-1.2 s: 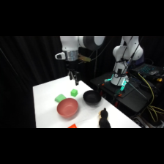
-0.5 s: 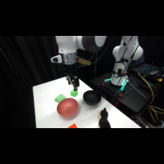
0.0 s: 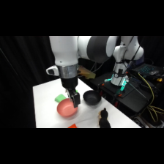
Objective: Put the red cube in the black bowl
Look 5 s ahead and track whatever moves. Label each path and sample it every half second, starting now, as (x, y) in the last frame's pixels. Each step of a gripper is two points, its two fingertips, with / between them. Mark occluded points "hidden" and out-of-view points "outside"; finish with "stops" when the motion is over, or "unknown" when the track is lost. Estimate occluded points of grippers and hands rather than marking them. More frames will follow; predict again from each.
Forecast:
red cube: (73, 129) (73, 129) (73, 129) hidden hidden hidden hidden hidden (72, 99) (81, 94) (88, 91)
black robot gripper: (76, 107)/(71, 100) (77, 121)/(72, 114) (78, 135)/(73, 128) (77, 135)/(73, 129) (77, 136)/(72, 130) (76, 136)/(72, 130) (75, 124)/(71, 118) (74, 112)/(71, 106) (75, 102)/(72, 97) (84, 96)/(80, 92) (91, 93)/(88, 89)

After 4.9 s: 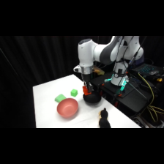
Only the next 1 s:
red cube: (87, 90) (91, 93) (92, 97)
black robot gripper: (90, 92)/(87, 88) (94, 95)/(90, 91) (92, 96)/(88, 92)

